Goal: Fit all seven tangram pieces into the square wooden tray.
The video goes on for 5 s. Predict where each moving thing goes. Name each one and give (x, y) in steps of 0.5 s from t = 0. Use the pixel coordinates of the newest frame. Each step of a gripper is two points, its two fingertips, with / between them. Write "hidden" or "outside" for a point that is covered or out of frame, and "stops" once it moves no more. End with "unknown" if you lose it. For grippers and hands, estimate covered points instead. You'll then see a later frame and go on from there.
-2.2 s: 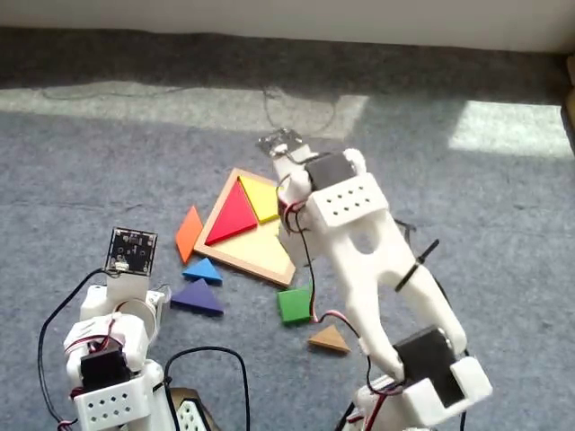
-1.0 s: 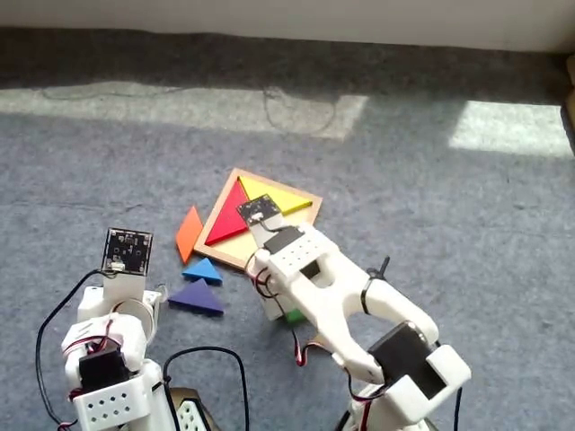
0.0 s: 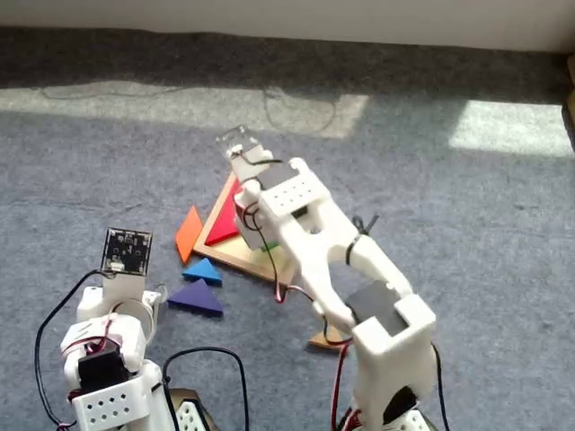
right gripper: (258, 244)/(289, 226) (263, 242)/(293, 224) (268, 241)/(297, 223) (267, 241)/(297, 223) (266, 241)/(297, 223) (266, 242)/(299, 223) (263, 232)/(297, 214) (289, 253)/(323, 236) (322, 351)/(352, 330) (323, 360)/(348, 338) (321, 363)/(342, 342)

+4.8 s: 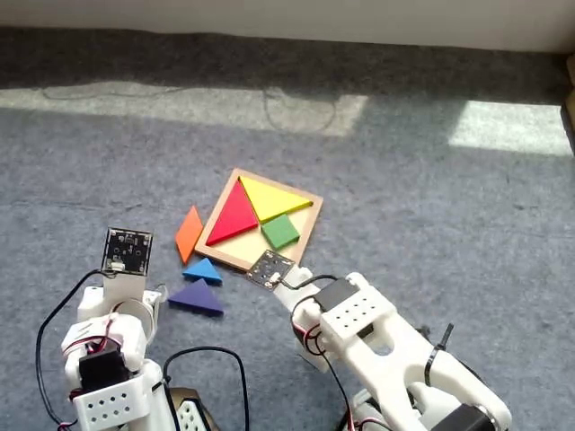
right gripper: (322, 367)/(343, 346) (320, 356)/(340, 336) (312, 334)/(330, 316) (284, 291)/(305, 270) (294, 315)/(312, 289) (300, 327)/(309, 297) (301, 321)/(309, 297) (298, 306)/(309, 284) (292, 300)/(309, 277) (295, 310)/(316, 288) (299, 320)/(324, 297)

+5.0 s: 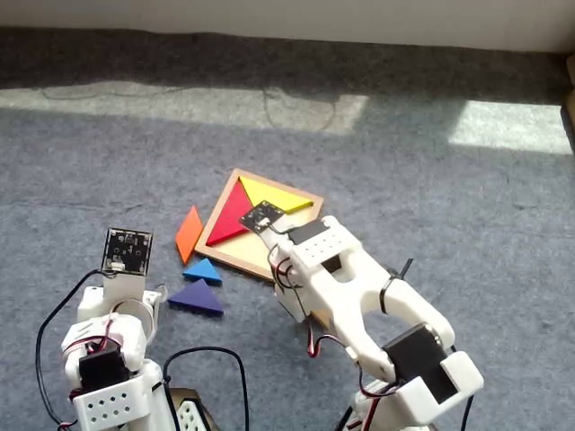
small brown triangle piece: (317, 312) (319, 313) (318, 314) hidden (261, 242) (260, 241) stops
left gripper: (131, 323)/(146, 323) (131, 323)/(146, 323) (131, 323)/(146, 323) (131, 323)/(146, 323) (131, 323)/(146, 323) (131, 323)/(146, 323) (128, 321)/(142, 322) (124, 316)/(138, 318) (134, 304)/(154, 308) (160, 285)/(197, 293) (182, 271)/(222, 287)
right gripper: (298, 320)/(323, 297) (303, 323)/(324, 302) (306, 325)/(324, 306) (292, 300)/(307, 282) (266, 264)/(279, 246) (254, 252)/(265, 232) (264, 260)/(276, 239) (306, 286)/(321, 268) (366, 323)/(386, 314) (382, 343)/(400, 337) (391, 352)/(407, 348)

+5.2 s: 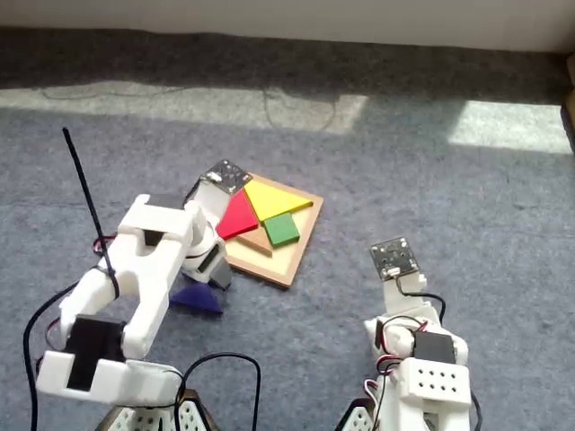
small blue triangle piece: hidden (199, 268) (214, 268) hidden hidden (221, 263) (223, 262) (223, 262) (223, 262) (223, 263) (220, 268)
large red triangle piece: (234, 216) (234, 216) (234, 216) (234, 216) (234, 216) (240, 209) (243, 204) stops
large yellow triangle piece: (270, 199) (270, 199) (270, 199) (270, 199) (270, 199) (278, 196) (282, 194) stops
left gripper: (190, 267)/(226, 287) (192, 263)/(220, 284) (191, 254)/(213, 271) (194, 257)/(220, 276) (198, 265)/(232, 287) (216, 257)/(239, 274) (215, 250)/(243, 270) (182, 260)/(221, 282) (159, 261)/(196, 275) (180, 255)/(216, 263) (195, 261)/(232, 264)

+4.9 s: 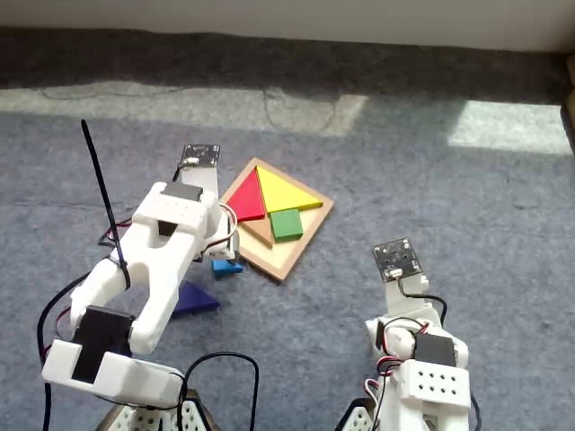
small blue triangle piece: (224, 267) (199, 279) (200, 279) (204, 279) (209, 277) (215, 275) (217, 276) (218, 277) (223, 281) (235, 260) (263, 230)
left gripper: (199, 260)/(235, 262) (172, 272)/(208, 277) (178, 277)/(220, 282) (185, 276)/(229, 282) (195, 266)/(234, 273) (204, 256)/(239, 265) (202, 262)/(238, 271) (197, 271)/(235, 282) (209, 274)/(238, 285) (223, 256)/(247, 264) (253, 227)/(274, 237)

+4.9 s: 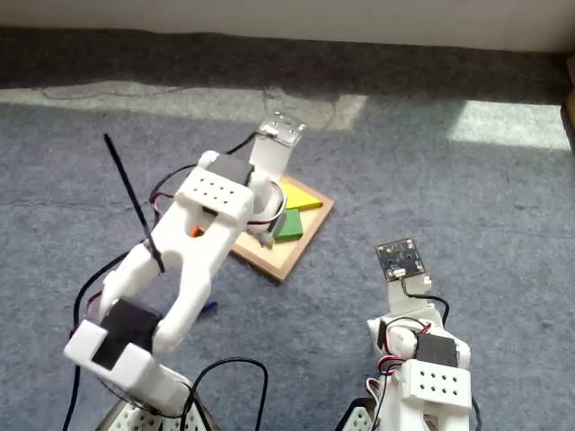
small blue triangle piece: (258, 233) (283, 218) (301, 219) (304, 219) (305, 217) stops
orange parallelogram piece: (185, 231) (185, 231) (185, 231) (185, 231) (185, 231) (185, 231) (185, 231) (185, 231) (185, 231) (180, 230) (165, 220)
left gripper: (247, 232)/(269, 241) (275, 211)/(297, 220) (291, 212)/(319, 226) (287, 202)/(317, 217) (254, 197)/(287, 211) (214, 194)/(252, 209) (174, 190)/(217, 206) (171, 208)/(209, 223) (167, 226)/(202, 240) (165, 228)/(192, 238) (154, 216)/(176, 227)

